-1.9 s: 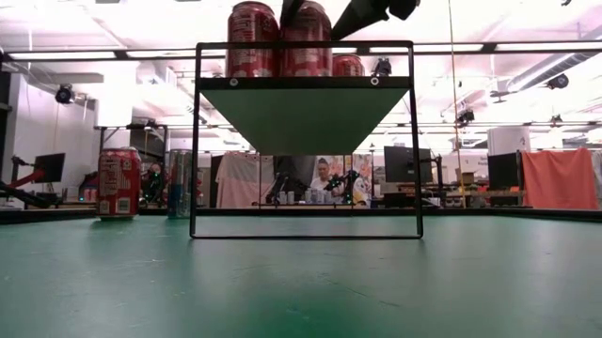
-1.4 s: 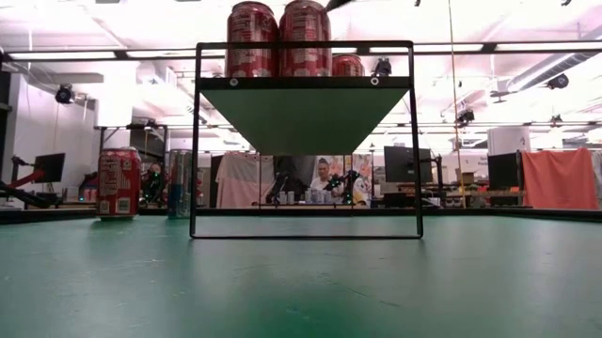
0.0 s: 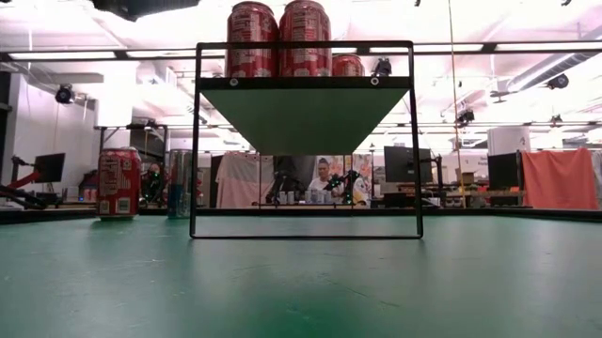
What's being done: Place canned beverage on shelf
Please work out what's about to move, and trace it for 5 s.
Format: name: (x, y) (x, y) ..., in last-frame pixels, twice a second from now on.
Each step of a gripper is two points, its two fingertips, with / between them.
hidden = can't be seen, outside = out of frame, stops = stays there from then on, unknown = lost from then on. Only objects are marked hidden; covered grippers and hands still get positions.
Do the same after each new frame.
robot's left gripper: outside (200, 28)/(200, 28) (218, 41)/(218, 41) (218, 38)/(218, 38) (211, 23)/(211, 23) (149, 18)/(149, 18) outside outside outside outside outside

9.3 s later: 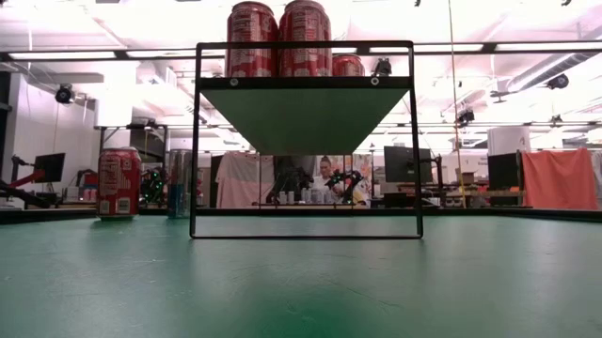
green soda can: hidden (352, 2) (365, 43) (361, 74) (359, 76) hidden hidden hidden hidden hidden hidden
robot's right gripper: outside outside (351, 46)/(361, 58) (349, 84)/(359, 95) (345, 89)/(354, 98) (339, 105)/(348, 111) (333, 114)/(343, 120) (333, 122)/(343, 128) (334, 118)/(343, 124) (334, 115)/(343, 121) (335, 105)/(345, 112)

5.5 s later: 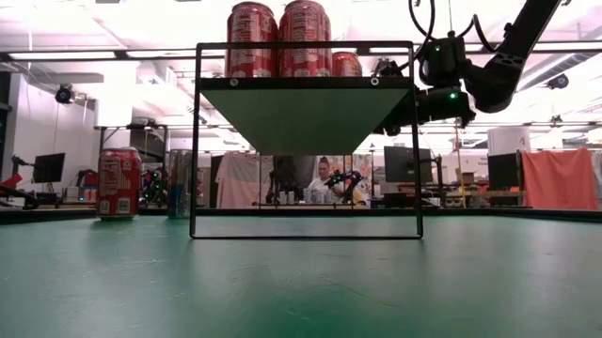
robot's right gripper: (336, 117)/(345, 123) (335, 117)/(344, 123) (330, 121)/(339, 128) (329, 120)/(339, 127) (330, 122)/(340, 129) (331, 122)/(342, 129) (333, 122)/(344, 130) (333, 123)/(343, 130) (333, 122)/(344, 130) (335, 101)/(347, 111) (339, 82)/(350, 94)

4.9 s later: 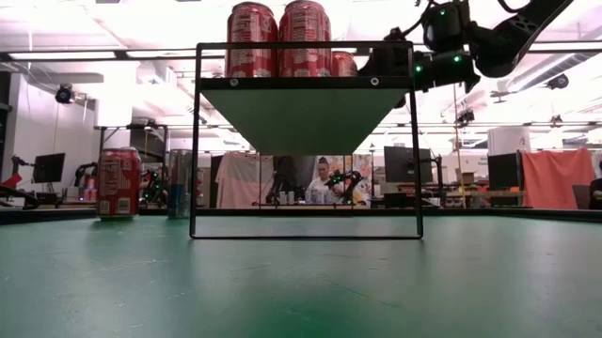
robot's left gripper: outside outside outside (202, 35)/(203, 36) (208, 66)/(210, 67) (223, 83)/(223, 83) (228, 87)/(228, 87) (233, 92)/(233, 92) stops
robot's right gripper: (339, 85)/(350, 96) (344, 65)/(354, 78) (356, 26)/(365, 48) (366, 61)/(382, 80) (368, 93)/(372, 97) (365, 101)/(365, 101) (357, 93)/(357, 94) (357, 94)/(358, 94) (358, 94)/(358, 94) (364, 62)/(364, 62) (350, 37)/(350, 37)

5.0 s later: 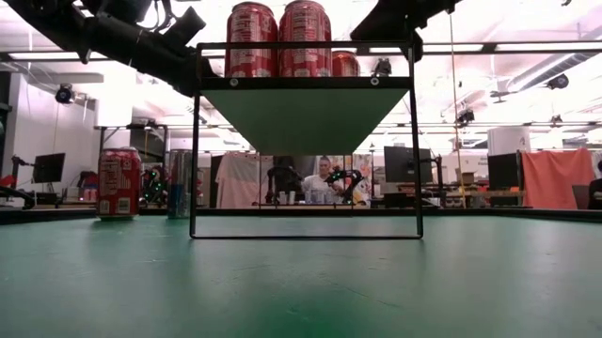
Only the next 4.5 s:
robot's left gripper: (236, 90)/(236, 90) (236, 90)/(236, 90) (236, 88)/(236, 88) (226, 64)/(226, 64) (217, 1)/(217, 1) (230, 10)/(230, 10) (233, 6)/(233, 6) (234, 18)/(234, 18) (228, 11)/(228, 11) (254, 11)/(254, 11)
robot's right gripper: (350, 37)/(350, 37) (347, 55)/(347, 55) (349, 58)/(349, 59) (339, 34)/(339, 35) (304, 34)/(304, 35) (297, 40)/(297, 40) (292, 40)/(292, 41) (287, 21)/(287, 21) (312, 27)/(312, 28) (320, 31)/(320, 32)

